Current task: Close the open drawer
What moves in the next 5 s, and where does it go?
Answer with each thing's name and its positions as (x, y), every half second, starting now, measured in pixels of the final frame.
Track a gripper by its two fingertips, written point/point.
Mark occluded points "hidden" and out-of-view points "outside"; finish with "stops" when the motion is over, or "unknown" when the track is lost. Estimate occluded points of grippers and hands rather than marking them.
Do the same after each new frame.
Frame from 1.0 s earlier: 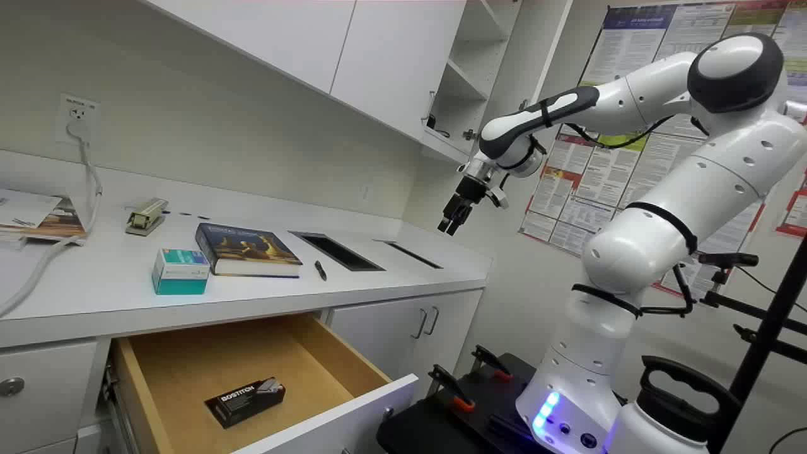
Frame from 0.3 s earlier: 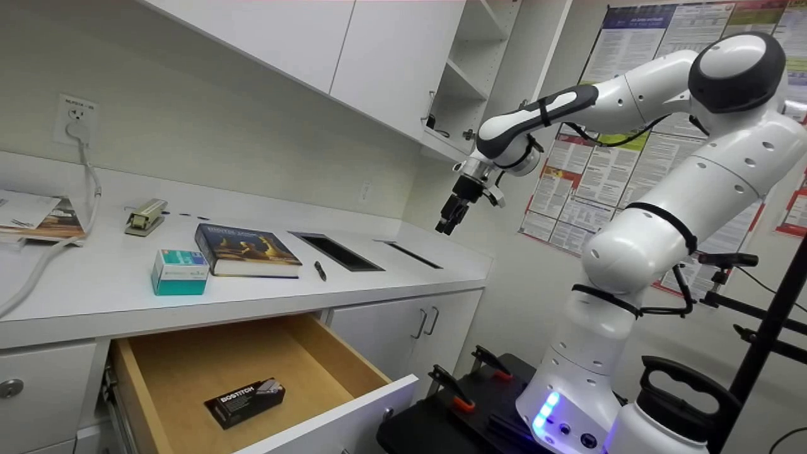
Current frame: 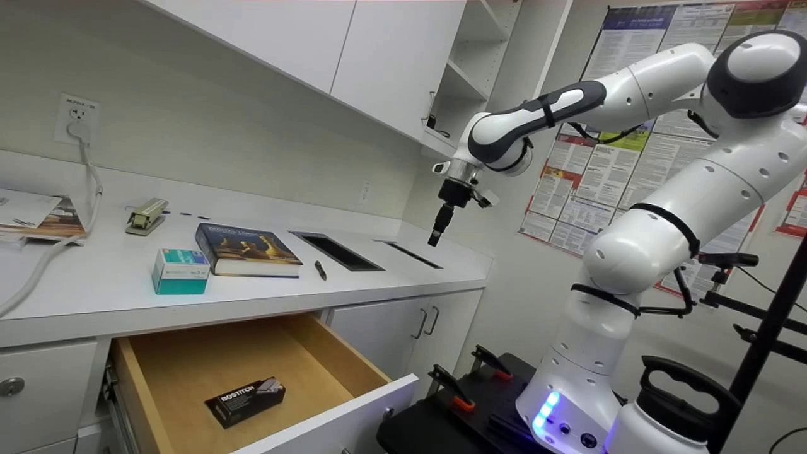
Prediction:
gripper: (432, 241)/(431, 245) (408, 249)/(422, 261) (402, 258)/(427, 276) (398, 268)/(427, 286) (370, 330)/(419, 363) (370, 412)/(436, 439) (368, 433)/(438, 449) outside outside outside/(394, 448) outside

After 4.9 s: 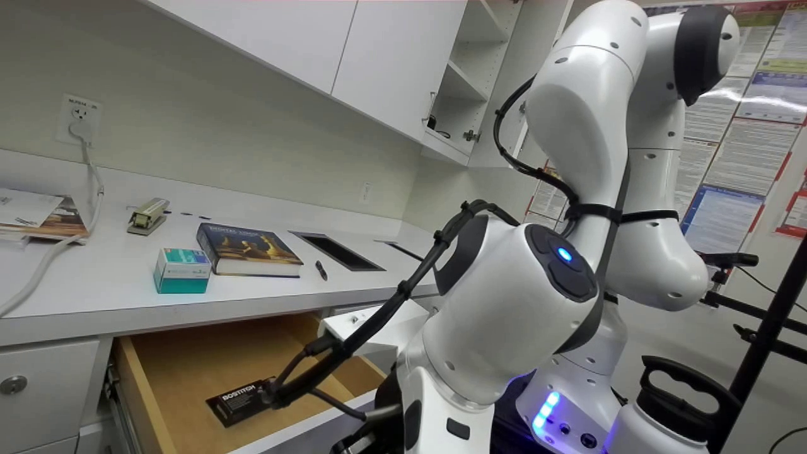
wooden drawer with white front: (258, 397) (258, 397) (257, 396) (250, 394) (241, 389) (230, 384) (220, 380) (216, 378) (213, 377) (210, 375) (207, 373)
black Bostitch staple box: (245, 401) (245, 400) (245, 400) (239, 391) (232, 380) (220, 363) (211, 349) (207, 343) (206, 342) hidden hidden
gripper: outside outside outside outside (276, 422)/(277, 421) (272, 385)/(272, 385) (267, 354)/(267, 354) (265, 352)/(266, 352) (260, 346)/(260, 346) (250, 346)/(250, 346) (243, 319)/(244, 319)

